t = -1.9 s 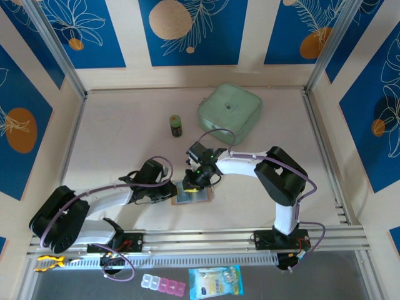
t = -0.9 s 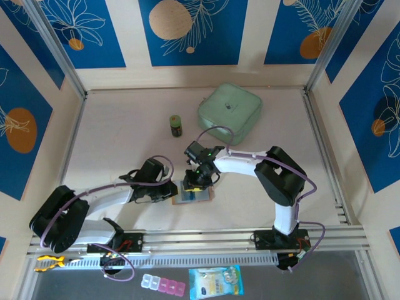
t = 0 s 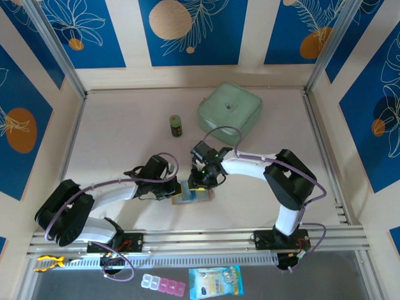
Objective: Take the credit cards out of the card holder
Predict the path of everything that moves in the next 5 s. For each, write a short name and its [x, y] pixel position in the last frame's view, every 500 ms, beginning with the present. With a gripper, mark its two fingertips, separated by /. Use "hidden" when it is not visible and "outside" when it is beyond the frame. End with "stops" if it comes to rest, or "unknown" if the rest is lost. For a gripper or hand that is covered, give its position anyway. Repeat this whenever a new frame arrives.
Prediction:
blue credit card: [189, 191] [189, 191] [189, 191] [189, 191] [189, 191] [189, 191] [190, 190] [193, 190] [196, 190] stops
robot's right gripper: [192, 188]/[198, 188] [191, 187]/[197, 187] [191, 187]/[197, 187] [190, 188]/[196, 189] [191, 189]/[196, 189] [190, 190]/[195, 191] [191, 190]/[193, 191] [194, 189]/[196, 190] [200, 189]/[202, 189] stops

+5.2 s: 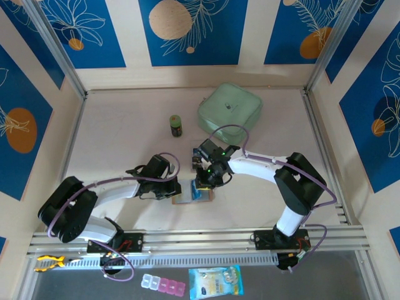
blue credit card: [198, 189] [200, 184] [208, 178] [211, 164] [208, 149] [204, 147] [205, 149] [205, 148] [205, 147] [204, 149] hidden
robot's left gripper: [180, 193]/[180, 193] [180, 193]/[180, 193] [179, 192]/[179, 192] [174, 186]/[176, 185] [168, 188]/[171, 187] [167, 188]/[170, 187] [166, 189]/[169, 188] [165, 189]/[168, 188] [165, 190]/[169, 188] [165, 191]/[169, 189] [171, 191]/[173, 190]
robot's right gripper: [199, 188]/[201, 188] [202, 184]/[203, 184] [214, 178]/[214, 178] [217, 163]/[217, 163] [212, 146]/[212, 145] [210, 146]/[210, 146] [209, 148]/[209, 148] [209, 146]/[209, 145] [209, 146]/[210, 144] [208, 145]/[208, 143] [201, 144]/[202, 143]

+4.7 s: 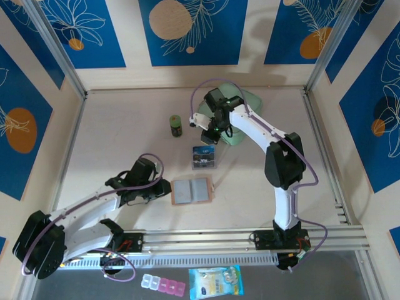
robot's left gripper: [167, 191]/[170, 189] [172, 191]/[173, 191] [173, 192]/[173, 192] [172, 194]/[172, 194] [172, 194]/[172, 194] [172, 194]/[172, 194] [172, 194]/[172, 194] [172, 194]/[172, 194] [174, 185]/[176, 184] [178, 187]/[183, 186] [181, 188]/[185, 186]
robot's right gripper: [205, 142]/[205, 140] [200, 158]/[201, 157] [190, 176]/[193, 177] [182, 185]/[189, 185] [182, 190]/[189, 191] [182, 191]/[188, 191] [184, 191]/[190, 191] [188, 191]/[194, 191] stops

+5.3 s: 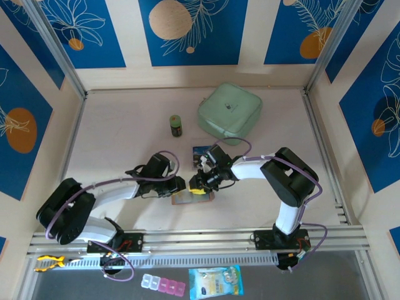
robot's left gripper: [181, 190]/[185, 188] [179, 191]/[184, 188] [181, 191]/[185, 189] [186, 186]/[189, 185] [195, 185]/[197, 184] [204, 185]/[207, 184] [205, 185]/[209, 183] [188, 186]/[192, 184] [177, 189]/[179, 188] [176, 192]/[177, 192] [176, 192]/[177, 192]
robot's right gripper: [190, 190]/[194, 191] [190, 190]/[194, 191] [189, 188]/[194, 190] [194, 180]/[198, 182] [201, 180]/[205, 182] [207, 180]/[212, 182] [209, 180]/[214, 183] [198, 183]/[203, 185] [190, 186]/[194, 188] [187, 188]/[192, 189] [185, 190]/[189, 190]

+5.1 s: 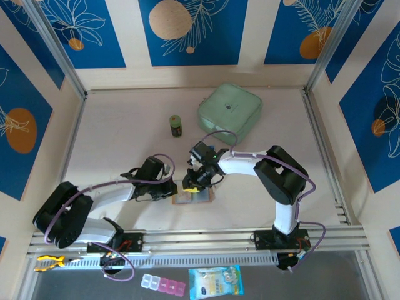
pale pink credit card: [184, 192] [187, 191] [189, 191] [189, 191] [190, 191] [190, 191] [191, 191] [193, 190] [195, 190] [200, 187] [209, 173]
robot's right gripper: [185, 190]/[189, 191] [188, 190]/[193, 191] [191, 190]/[195, 190] [190, 187]/[194, 188] [194, 188]/[199, 188] [196, 189]/[201, 190] [194, 190]/[199, 191] [193, 190]/[196, 190] [199, 189]/[200, 189] [204, 187]/[205, 187] [214, 173]/[214, 173]

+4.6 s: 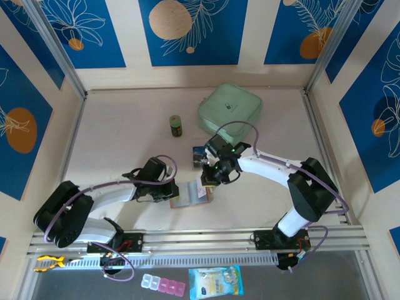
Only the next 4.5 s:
pale pink credit card: [201, 186] [211, 170] [209, 154] [208, 149] [208, 143] [207, 141] [207, 142] [206, 143] stops
robot's right gripper: [205, 184]/[205, 184] [215, 170]/[216, 169] [214, 154]/[214, 153] [209, 138]/[209, 138] [209, 138]/[210, 138] [210, 142]/[210, 142] stops

